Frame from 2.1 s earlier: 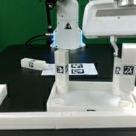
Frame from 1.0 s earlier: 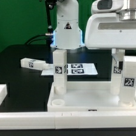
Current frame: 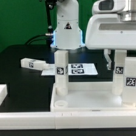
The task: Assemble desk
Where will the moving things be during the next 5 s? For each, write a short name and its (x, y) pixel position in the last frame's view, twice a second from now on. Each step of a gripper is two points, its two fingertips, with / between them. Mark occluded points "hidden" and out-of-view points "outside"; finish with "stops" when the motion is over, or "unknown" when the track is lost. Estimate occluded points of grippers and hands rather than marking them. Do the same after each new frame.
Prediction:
white desk leg: (131, 81) (131, 81) (131, 81) (131, 82) (132, 83) (132, 83) (132, 84) (132, 84) (132, 84) (131, 84) (131, 84)
gripper: (116, 70)/outside (118, 64)/outside (122, 65)/outside (128, 65)/outside (128, 65)/outside (132, 65)/(135, 69) (124, 65)/outside (119, 67)/outside (127, 67)/outside (129, 67)/outside (129, 67)/(135, 71)

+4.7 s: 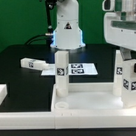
gripper: (130, 67)/outside (130, 67)/outside (126, 65)/outside (122, 68)/outside (129, 68)/outside (134, 67)/outside (132, 67)/outside (124, 68)/outside (120, 70)/outside (121, 71)/outside (127, 70)/outside

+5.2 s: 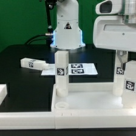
white desk leg: (132, 85) (131, 85) (132, 85) (132, 86) (132, 86) (132, 86) (130, 86) (131, 86) (129, 86) stops
white desk top: (95, 101) (95, 101) (95, 101) (95, 101) (95, 101) (95, 101) (94, 100) (94, 100) (92, 99) stops
gripper: (129, 70)/outside (129, 70)/outside (135, 70)/(135, 73) (131, 70)/outside (125, 72)/outside (125, 74)/outside (128, 73)/(135, 76) (133, 72)/(135, 76) (133, 71)/(132, 78) (134, 56)/(135, 62) (132, 57)/(134, 63)

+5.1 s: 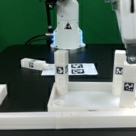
gripper: (127, 54)/(130, 60) (104, 44)/(113, 46) (66, 35)/(68, 35) (55, 34)/(55, 35) (32, 50)/(25, 53) (37, 54)/(31, 58) (33, 57)/(25, 60) (32, 56)/(23, 59) (32, 57)/(24, 60) (35, 55)/(33, 58) (36, 56)/(34, 59)

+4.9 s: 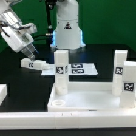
white desk leg: (34, 64) (34, 64) (34, 64) (34, 64) (33, 65) (33, 66) (33, 66) (32, 67) (31, 69) (31, 72) (30, 75)
gripper: (36, 56)/(34, 59) (37, 56)/(34, 60) (37, 57)/(34, 62) (39, 60)/(34, 66) (38, 62)/(35, 66) (38, 63)/(38, 65) (37, 63)/(40, 63) (34, 67)/(39, 64) (31, 70)/(36, 67) (29, 72)/(37, 69) (22, 70)/(33, 66)

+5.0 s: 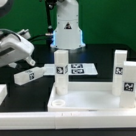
white desk leg: (30, 75) (30, 75) (30, 75) (30, 75) (30, 75) (30, 74) (28, 62) (19, 61) (8, 60) (31, 62) (37, 65)
gripper: (22, 70)/(33, 66) (19, 69)/(30, 65) (17, 75)/(28, 75) (18, 72)/(28, 73) (20, 77)/(30, 79) (21, 77)/(27, 78) (17, 63)/(21, 62) (9, 61)/(15, 60) outside/(1, 49) (16, 45)/(26, 44) (26, 51)/(38, 50)

